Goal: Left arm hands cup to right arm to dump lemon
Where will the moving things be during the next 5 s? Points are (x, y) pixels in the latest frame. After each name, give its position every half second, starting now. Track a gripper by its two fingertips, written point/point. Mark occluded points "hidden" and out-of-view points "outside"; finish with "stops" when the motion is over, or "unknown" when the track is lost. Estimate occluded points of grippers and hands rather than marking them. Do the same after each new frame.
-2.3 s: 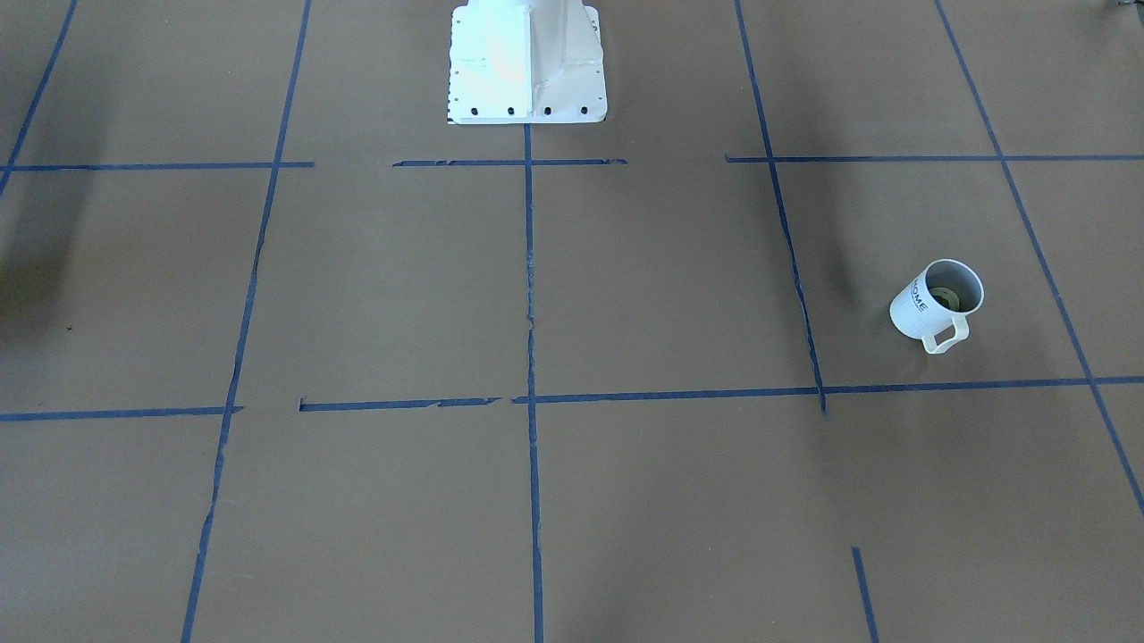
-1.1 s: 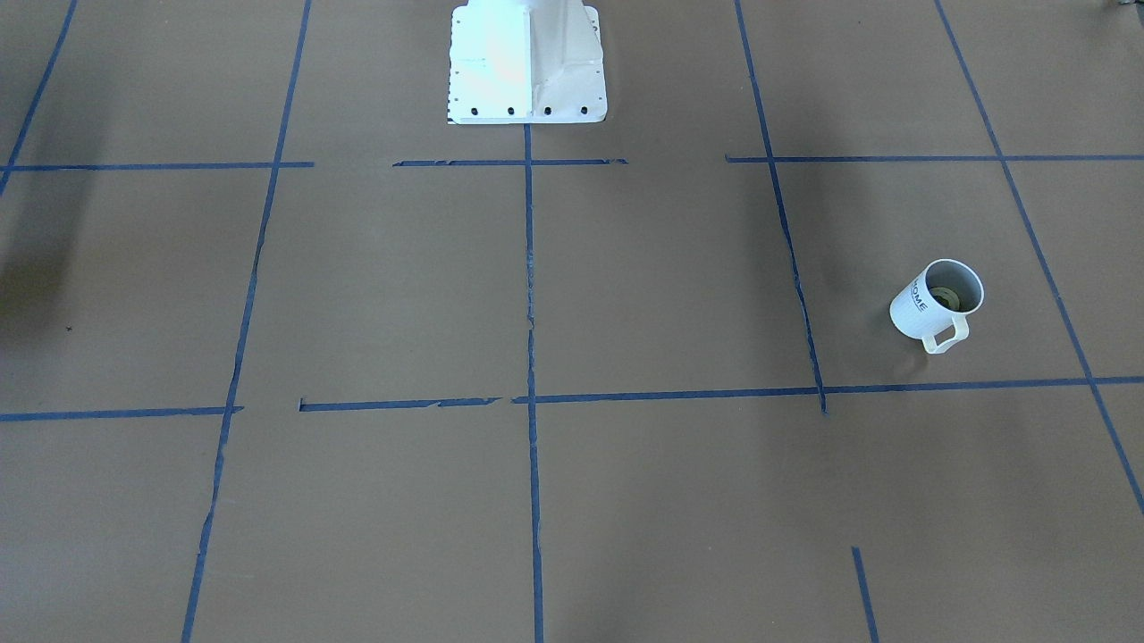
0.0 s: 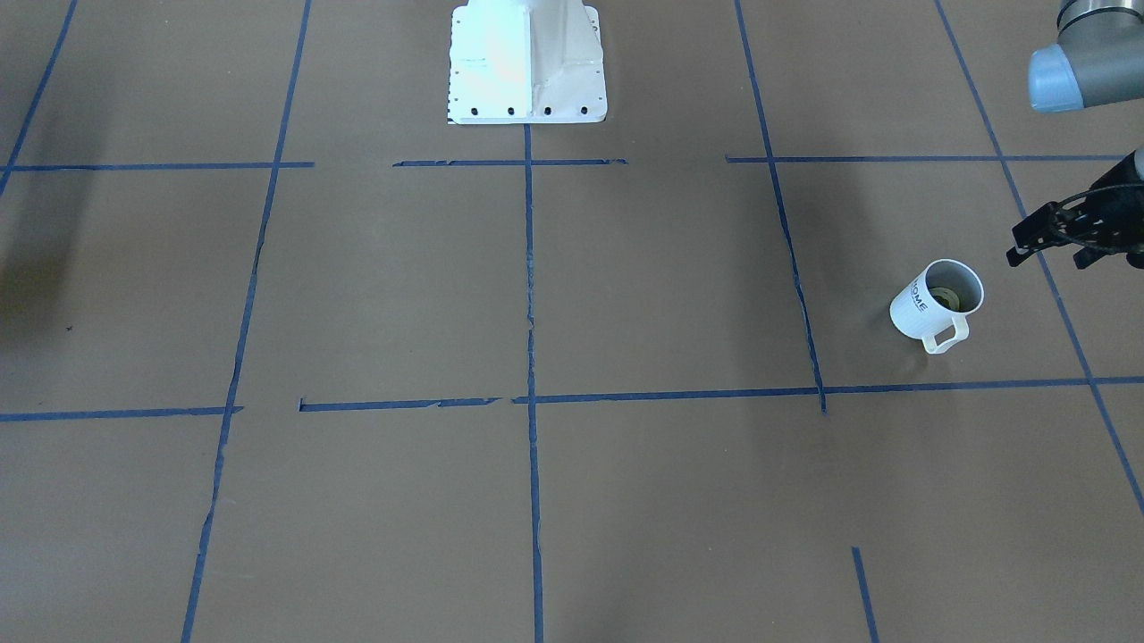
white mug: (937, 304) (937, 304) (932, 302) (928, 300) (911, 299) (866, 300) (819, 302) (769, 310) (721, 325) (674, 339) (618, 321)
lemon slice: (946, 296) (946, 296) (942, 294) (938, 291) (922, 290) (877, 291) (829, 293) (780, 301) (731, 316) (683, 330) (625, 312)
robot's left gripper: (1070, 265)/(1009, 262) (1012, 282)/(954, 283) (987, 294)/(942, 297) (959, 298)/(954, 298) (953, 286)/(951, 287) (917, 290)/(914, 290) (853, 296)/(850, 296) (816, 302)/(813, 302) (778, 319)/(774, 319) (718, 330)/(714, 331) (633, 306)/(629, 305)
robot's right gripper: outside outside outside outside outside outside outside (182, 353)/(93, 391) (393, 356)/(317, 386) (493, 309)/(423, 336) (544, 261)/(477, 283)

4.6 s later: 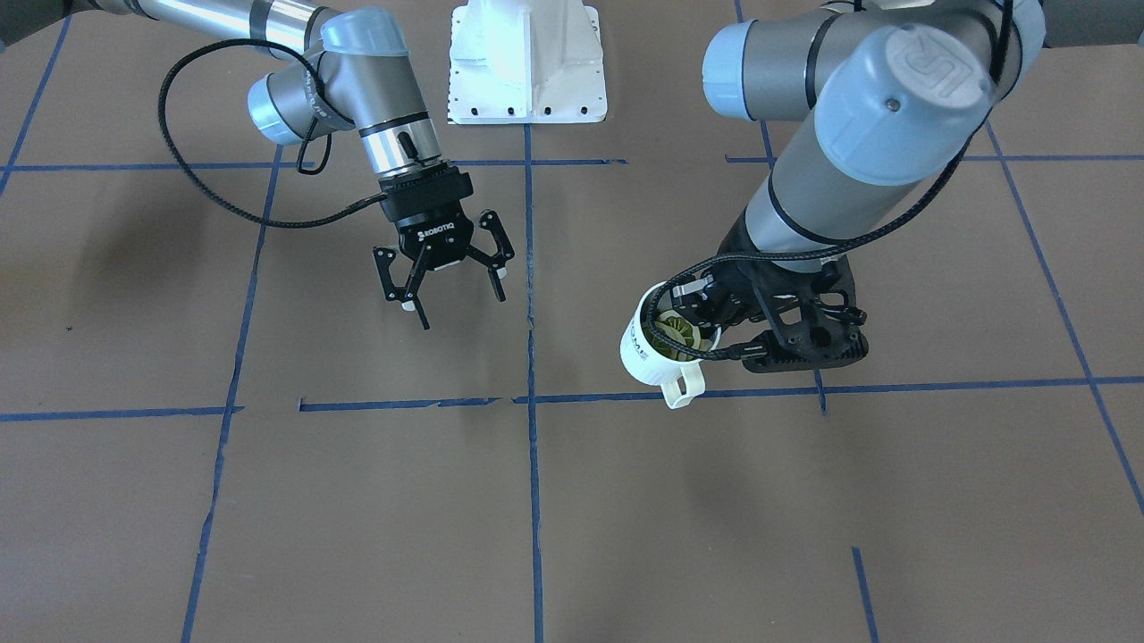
white mug: (667, 341) (610, 318) (554, 295) (547, 287) (540, 279) (531, 271) (520, 263) (517, 258) stops
lemon slice: (676, 332) (617, 309) (558, 286) (548, 279) (537, 272) (528, 264) (518, 255) (515, 252) stops
robot's left gripper: (708, 330)/(704, 330) (625, 302)/(621, 302) (599, 287)/(595, 287) (590, 280)/(586, 280) (580, 273)/(576, 273) (565, 262)/(561, 261) (559, 257)/(555, 256) (551, 247)/(547, 247) (549, 244)/(546, 244) (549, 240)/(544, 239) (583, 233)/(516, 221)
robot's right gripper: (501, 302)/(432, 328) (548, 255)/(481, 277) (563, 237)/(495, 256) (564, 238)/(495, 257) (557, 252)/(484, 269) (555, 256)/(481, 273) stops

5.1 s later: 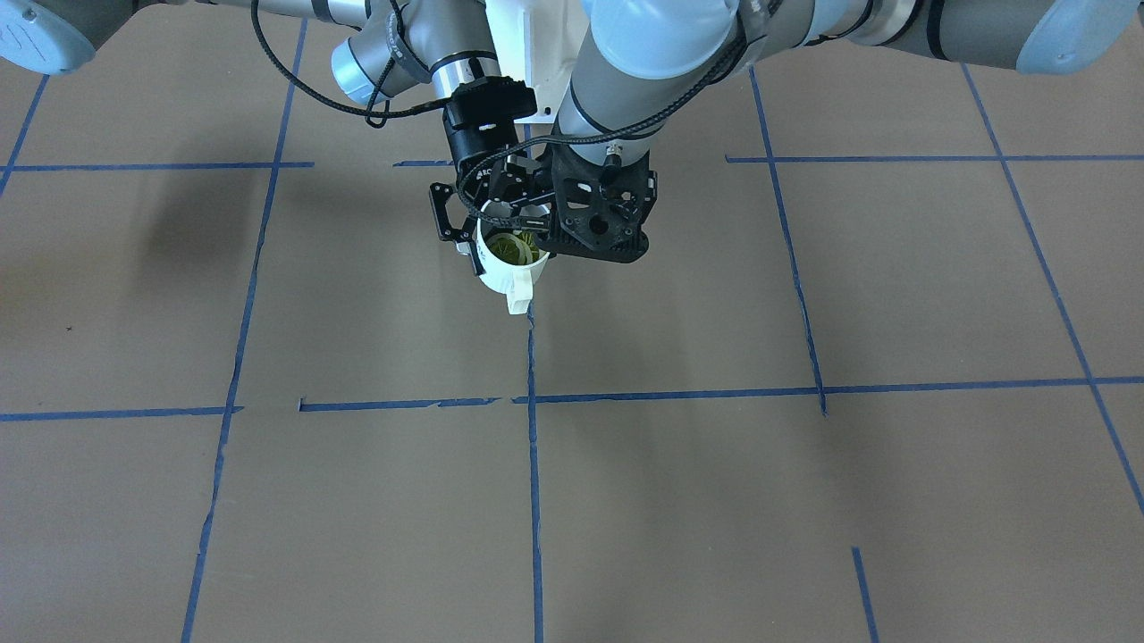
white mug: (511, 252) (503, 254) (468, 257) (363, 259) (228, 247) (93, 235) hidden hidden hidden hidden hidden
lemon slice: (513, 250) (505, 253) (470, 257) (383, 263) hidden hidden hidden hidden hidden hidden hidden
robot's left gripper: (595, 229)/(517, 216) (673, 233)/(591, 225) (829, 271)/(751, 270) (949, 283)/(870, 280) (991, 279)/(912, 276) (990, 278)/(911, 275) stops
robot's right gripper: (549, 260)/(484, 276) (544, 264)/(479, 279) (520, 275)/(455, 290) (398, 272)/(328, 282) (227, 239)/(160, 253) (106, 236)/(55, 258) outside outside outside outside outside

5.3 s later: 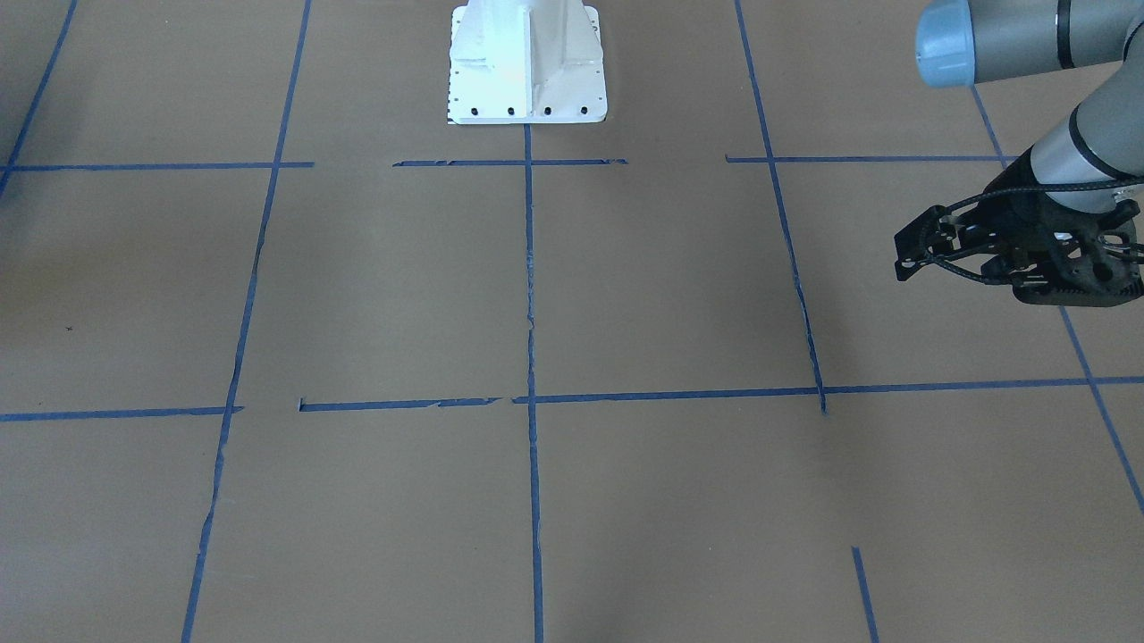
robot's right gripper: outside outside outside outside outside outside outside outside outside outside (26, 388)/outside

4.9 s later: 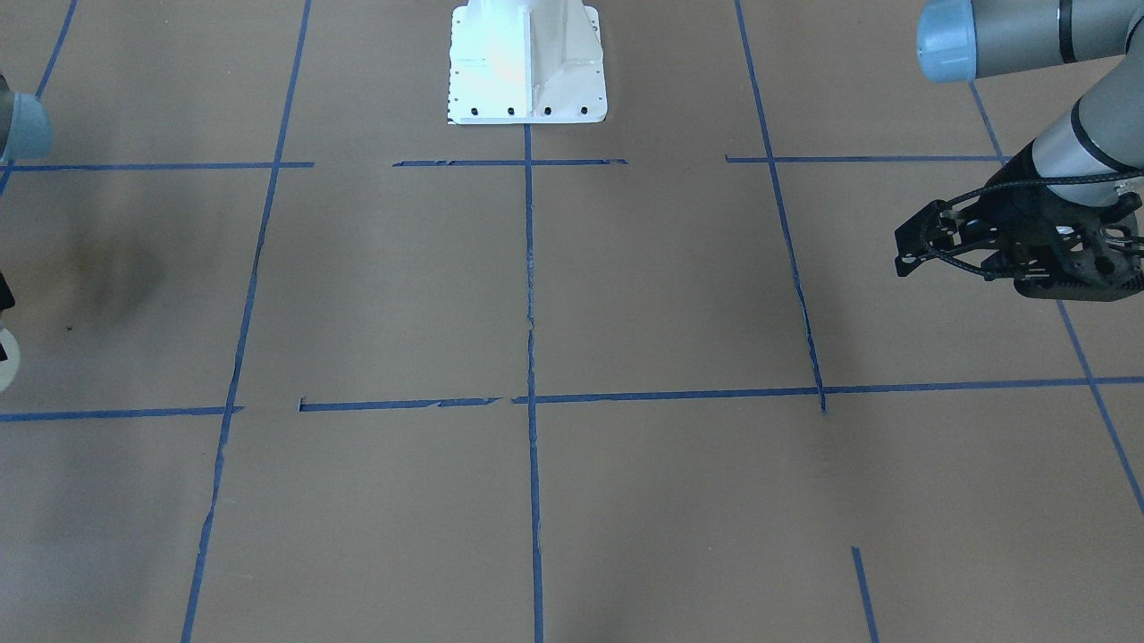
white mug: (2, 361) (107, 392) (235, 401) (410, 355) (514, 326) (560, 315) (595, 306) (600, 304) stops
robot's left gripper: (982, 273)/(903, 269) (975, 273)/(896, 270) (942, 274)/(864, 275) (886, 279)/(809, 283) (815, 273)/(738, 281) (753, 268)/(674, 278) (708, 257)/(629, 269) (687, 264)/(615, 277) (682, 277)/(613, 290) (674, 274)/(607, 286) (666, 274)/(608, 285)
robot's right gripper: outside (134, 418)/(51, 439) (291, 420)/(209, 436) (448, 374)/(373, 385) (565, 335)/(494, 346) (605, 321)/(539, 329) (629, 324)/(564, 332) (634, 321)/(568, 330) stops

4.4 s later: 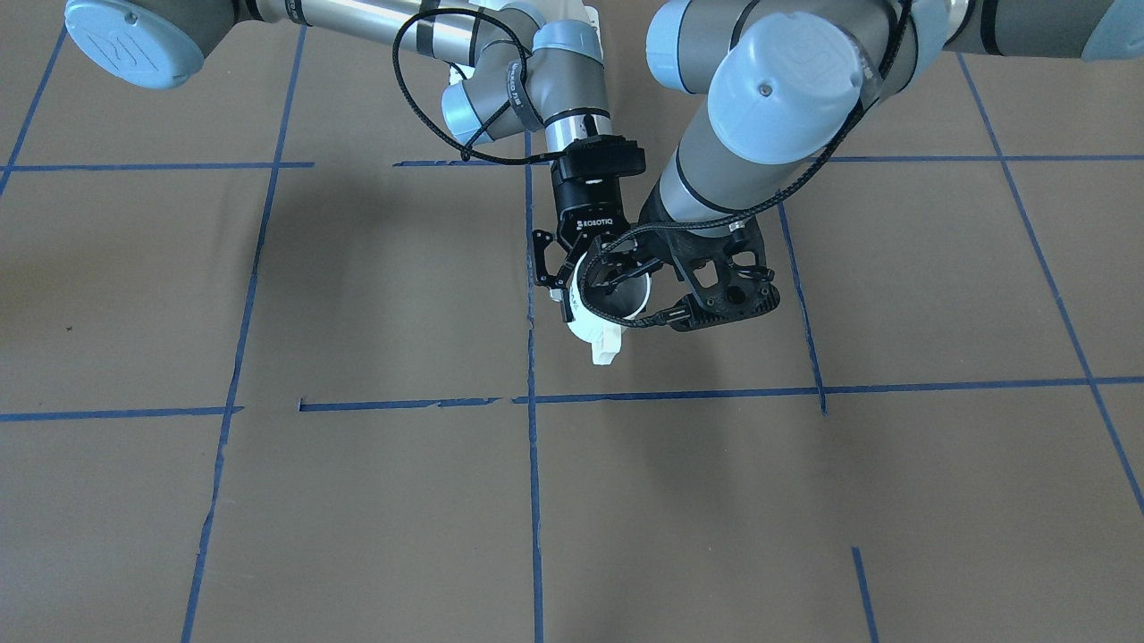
white mug: (606, 300) (606, 300) (606, 300) (605, 300) (605, 300) (604, 300) (604, 300) (607, 302) (611, 305) (756, 324) (876, 330)
robot's left gripper: (675, 274)/(607, 287) (667, 274)/(607, 285) (657, 277)/(616, 285) (651, 280)/(623, 285) (648, 281)/(627, 285) (640, 284)/(637, 284) (640, 283)/(637, 284) (637, 281)/(633, 281) (651, 286)/(648, 286) (798, 321)/(795, 322) (932, 313)/(929, 313)
robot's right gripper: (639, 314)/(573, 323) (637, 315)/(573, 323) (638, 314)/(573, 323) (639, 313)/(574, 322) (637, 314)/(572, 323) (639, 309)/(567, 319) (630, 308)/(559, 318) (621, 299)/(554, 307) (616, 297)/(549, 305) (597, 320)/(529, 334) (535, 390)/(464, 406)

